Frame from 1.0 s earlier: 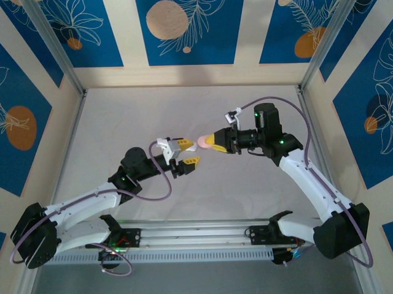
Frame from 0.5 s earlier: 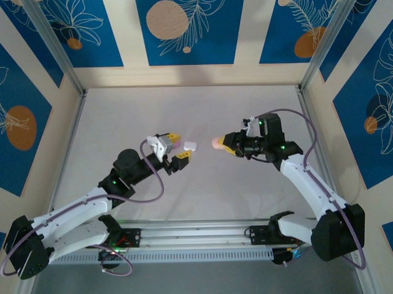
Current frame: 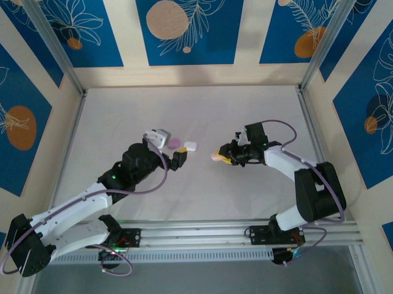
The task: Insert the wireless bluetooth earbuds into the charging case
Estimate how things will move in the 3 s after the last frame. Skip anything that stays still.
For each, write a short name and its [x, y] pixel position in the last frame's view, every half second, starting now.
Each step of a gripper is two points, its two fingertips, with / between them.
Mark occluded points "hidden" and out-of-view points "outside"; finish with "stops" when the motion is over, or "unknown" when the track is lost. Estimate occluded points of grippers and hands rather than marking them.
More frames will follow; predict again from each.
pink earbud charging case: [217, 157] [208, 158] stops
robot's left gripper: [164, 137]/[185, 148] [160, 138]/[182, 149] [160, 138]/[181, 148] [145, 137]/[168, 144] [115, 145]/[139, 145] [111, 146]/[134, 145] [113, 145]/[134, 145]
robot's right gripper: [218, 154]/[221, 157] [205, 156]/[208, 158] [208, 156]/[218, 161] [244, 131]/[263, 133] [250, 142]/[265, 142] [246, 138]/[265, 137] [247, 138]/[266, 136]

